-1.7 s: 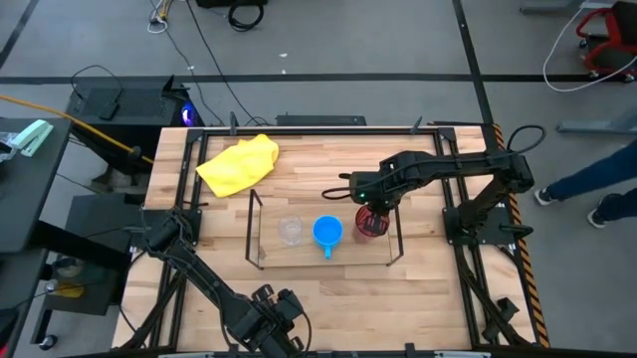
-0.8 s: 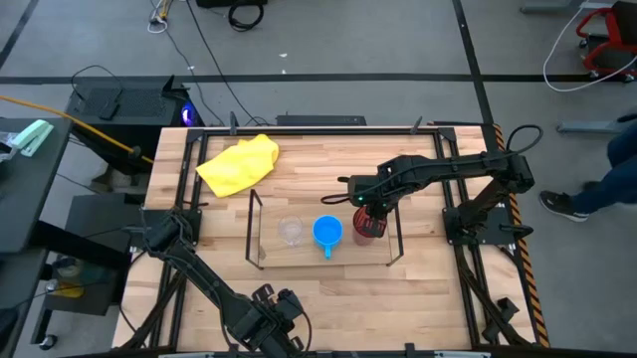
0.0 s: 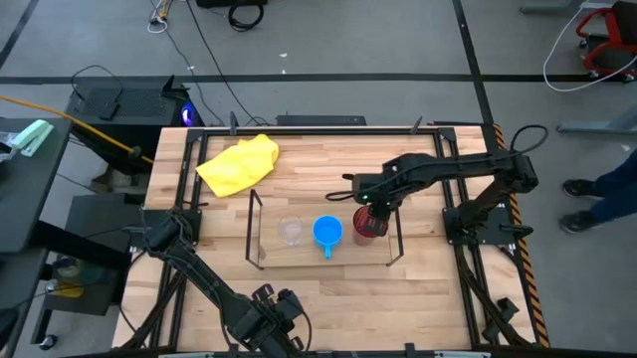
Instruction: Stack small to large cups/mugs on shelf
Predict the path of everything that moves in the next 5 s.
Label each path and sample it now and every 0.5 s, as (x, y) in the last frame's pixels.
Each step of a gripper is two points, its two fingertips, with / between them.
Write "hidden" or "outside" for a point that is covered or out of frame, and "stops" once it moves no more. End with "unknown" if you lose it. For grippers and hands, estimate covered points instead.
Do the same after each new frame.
robot's left gripper: (291, 319)/(292, 320) (292, 318)/(292, 319) (292, 326)/(292, 327) (321, 314)/(322, 316) (268, 254)/(268, 256) (245, 214)/(245, 216) (221, 189)/(220, 190) (207, 184)/(206, 185) (208, 186)/(207, 187) (210, 185)/(209, 186) (224, 197)/(223, 199)
robot's right gripper: (373, 215)/(376, 208) (388, 204)/(391, 198) (412, 213)/(411, 207) (464, 289)/(454, 279) (511, 249)/(497, 238) (523, 223)/(509, 216) (528, 183)/(516, 175) (522, 176)/(511, 169) (497, 172)/(488, 164) (465, 163)/(461, 156) (459, 198)/(453, 190)

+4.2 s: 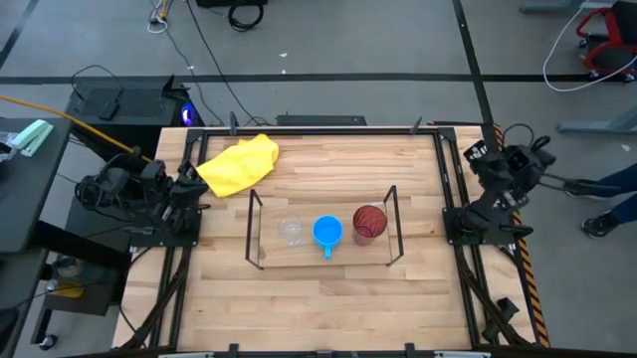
robot's left gripper: (208, 185)/(208, 187) (216, 189)/(215, 191) (227, 200)/(226, 201) (231, 204)/(231, 205) (234, 206)/(234, 208) (238, 211)/(238, 212) (242, 217)/(242, 218) stops
robot's right gripper: (478, 169)/(472, 162) (466, 175)/(461, 167) (450, 209)/(444, 202) (441, 219)/(435, 212) (433, 227)/(427, 220) (425, 231)/(420, 224) (418, 236)/(414, 228) stops

